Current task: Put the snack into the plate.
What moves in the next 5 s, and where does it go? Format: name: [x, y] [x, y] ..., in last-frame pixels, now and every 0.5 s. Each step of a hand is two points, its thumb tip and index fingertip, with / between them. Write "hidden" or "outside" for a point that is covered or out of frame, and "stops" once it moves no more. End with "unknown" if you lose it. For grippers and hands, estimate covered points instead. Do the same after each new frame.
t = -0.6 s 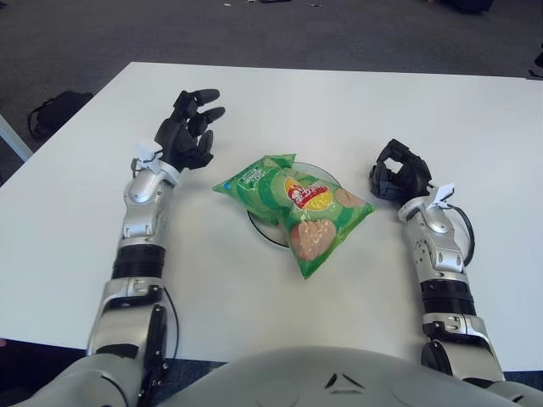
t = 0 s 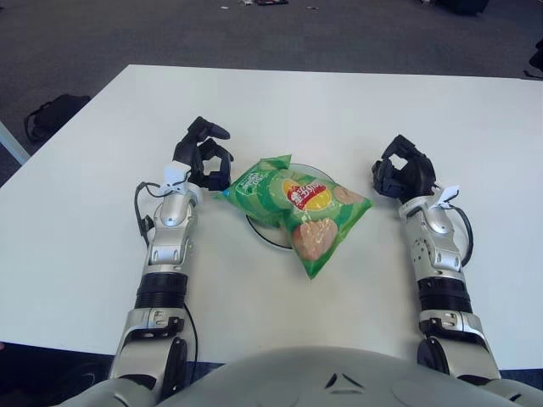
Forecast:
right robot hand: [386, 160]/[383, 158] [385, 159]/[382, 158] [383, 159]/[379, 158] [378, 160]/[375, 159] [374, 162]/[370, 161] stops

